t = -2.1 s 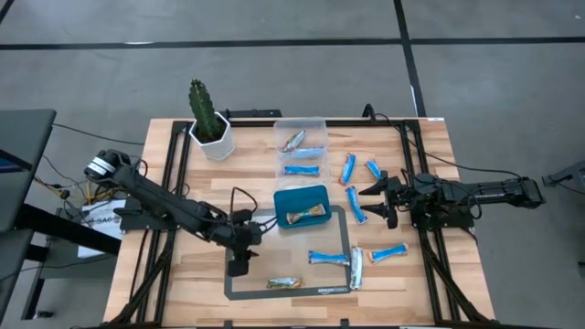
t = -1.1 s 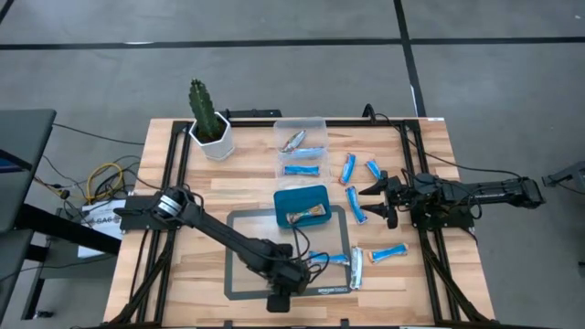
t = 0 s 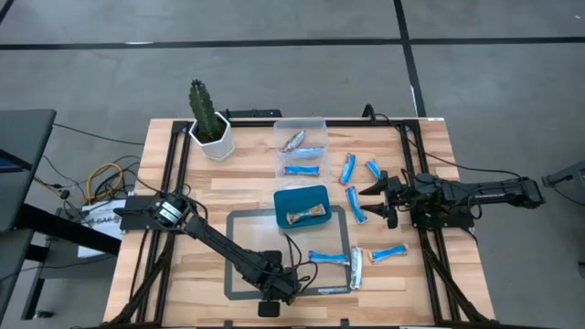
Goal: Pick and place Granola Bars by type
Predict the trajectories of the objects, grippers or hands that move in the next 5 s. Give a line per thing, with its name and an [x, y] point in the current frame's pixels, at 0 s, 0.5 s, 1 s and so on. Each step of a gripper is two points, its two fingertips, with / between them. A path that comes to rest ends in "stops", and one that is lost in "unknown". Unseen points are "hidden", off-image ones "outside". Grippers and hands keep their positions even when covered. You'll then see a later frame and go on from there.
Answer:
robot's left gripper: [276, 286]/[276, 293] [280, 285]/[280, 288] [302, 230]/[302, 232] [305, 196]/[306, 198] [296, 202]/[297, 204] [295, 204]/[296, 206] [305, 208]/[307, 215] [313, 248]/[311, 256] [328, 258]/[326, 266] [324, 247]/[323, 259] [322, 254]/[320, 265]

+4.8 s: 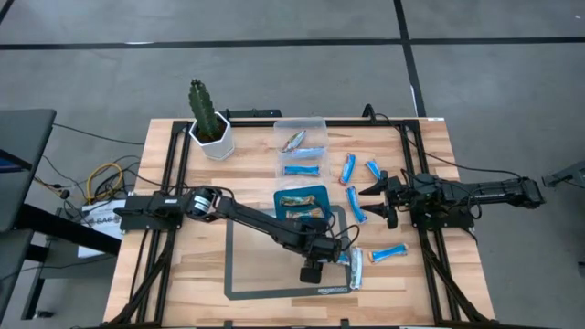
large blue granola bar: [329, 259] [329, 258] [331, 256] [329, 233] [325, 210] hidden hidden [299, 165] [297, 174] [295, 184] [295, 184]
robot's left gripper: [324, 250]/[322, 263] [322, 256]/[321, 263] [321, 258]/[321, 260] [325, 248]/[326, 251] [308, 190]/[309, 193] [293, 144]/[294, 147] [292, 161]/[292, 163] [293, 167]/[293, 170] [292, 167]/[293, 175] [258, 189]/[260, 198] [232, 203]/[231, 212]

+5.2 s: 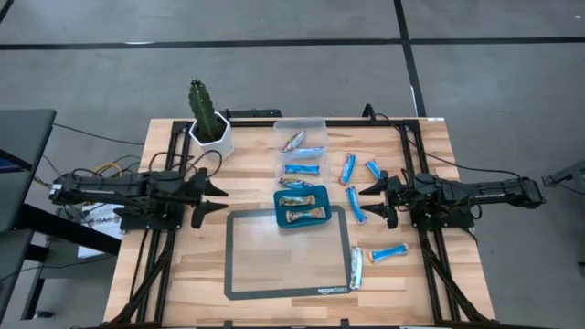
robot's left gripper: [229, 196]/[229, 205] [226, 187]/[225, 196] [226, 184]/[224, 193] [229, 192]/[228, 203] stops
robot's right gripper: [360, 207]/[359, 194] [360, 207]/[359, 194] [360, 207]/[359, 194] [360, 207]/[359, 194] [360, 207]/[359, 194] [360, 207]/[359, 194] [362, 190]/[361, 184] [377, 162]/[387, 154] [369, 168]/[380, 160] [370, 174]/[380, 166] [373, 178]/[382, 173]

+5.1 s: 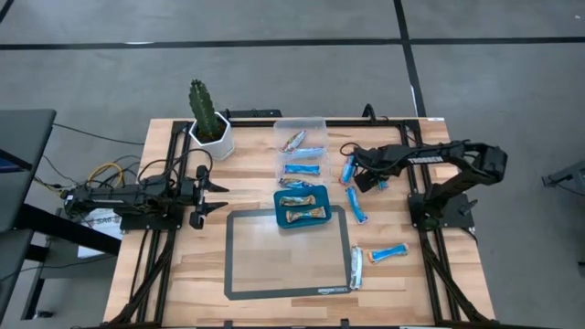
small blue granola bar: [377, 175] [374, 176] [356, 142] [325, 124] [304, 128] [305, 136] [306, 142] stops
robot's right gripper: [373, 178]/[380, 174] [372, 177]/[374, 175] [352, 142]/[354, 141] [321, 128]/[322, 125] [305, 126]/[305, 123] [305, 127]/[306, 123] [306, 128]/[308, 120] [336, 129]/[344, 123] [352, 152]/[362, 150] [345, 172]/[356, 172] [339, 174]/[349, 173]

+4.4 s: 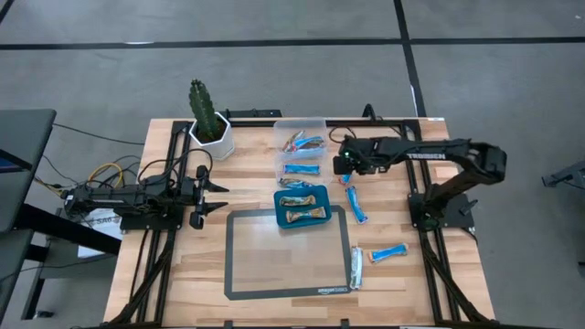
small blue granola bar: [347, 169] [347, 166] [347, 163] [347, 160] [331, 141] [317, 131] [308, 135] [301, 138] stops
robot's right gripper: [345, 170]/[356, 170] [339, 174]/[349, 173] [341, 173]/[346, 173] [342, 161]/[346, 161] [329, 135]/[332, 133] [310, 129]/[312, 125] [306, 134]/[306, 130] [306, 134]/[306, 130] [306, 139]/[308, 128] [332, 146]/[340, 136] [360, 183]/[372, 177]

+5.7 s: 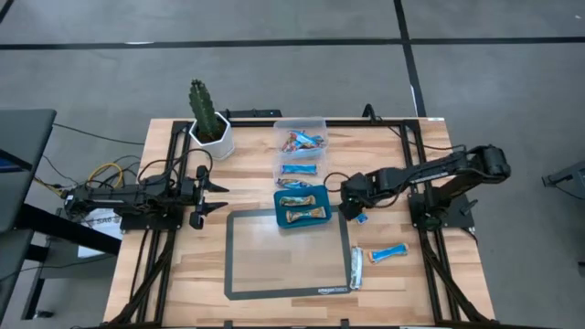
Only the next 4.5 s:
large blue granola bar: [356, 205] [356, 205] [352, 189] [346, 169] [318, 156] [302, 161] [299, 173] stops
robot's right gripper: [353, 207]/[363, 201] [350, 211]/[357, 206] [352, 209]/[355, 207] [342, 179]/[345, 177] [318, 161]/[319, 158] [304, 168]/[304, 164] [307, 170]/[308, 161] [338, 180]/[343, 171] [388, 219]/[393, 210] [391, 241]/[391, 229]

